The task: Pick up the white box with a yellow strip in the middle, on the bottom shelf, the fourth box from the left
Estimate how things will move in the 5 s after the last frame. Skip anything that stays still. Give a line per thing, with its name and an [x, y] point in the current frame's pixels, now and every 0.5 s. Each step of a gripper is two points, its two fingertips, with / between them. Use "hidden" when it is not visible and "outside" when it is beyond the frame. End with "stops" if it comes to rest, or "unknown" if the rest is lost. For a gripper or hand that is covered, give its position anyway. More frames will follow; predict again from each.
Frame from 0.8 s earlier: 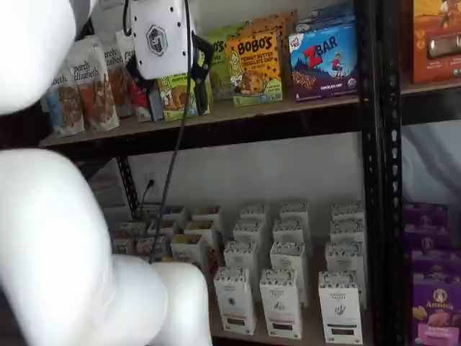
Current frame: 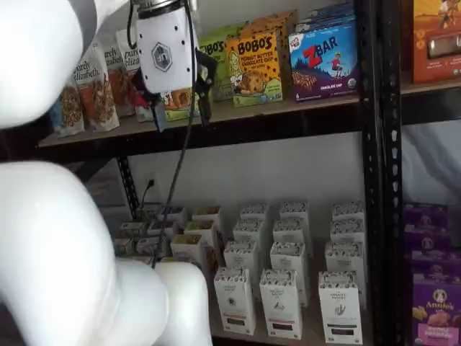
gripper: [164, 121]/[205, 116] [171, 144]/[210, 142] [177, 168]/[213, 164] [173, 189]/[207, 188] [164, 212]/[196, 212] [169, 229]/[199, 229] [179, 244]/[208, 246] [188, 263]/[215, 265] [195, 270]/[222, 271] [199, 267]/[225, 268] [204, 267]/[230, 267]

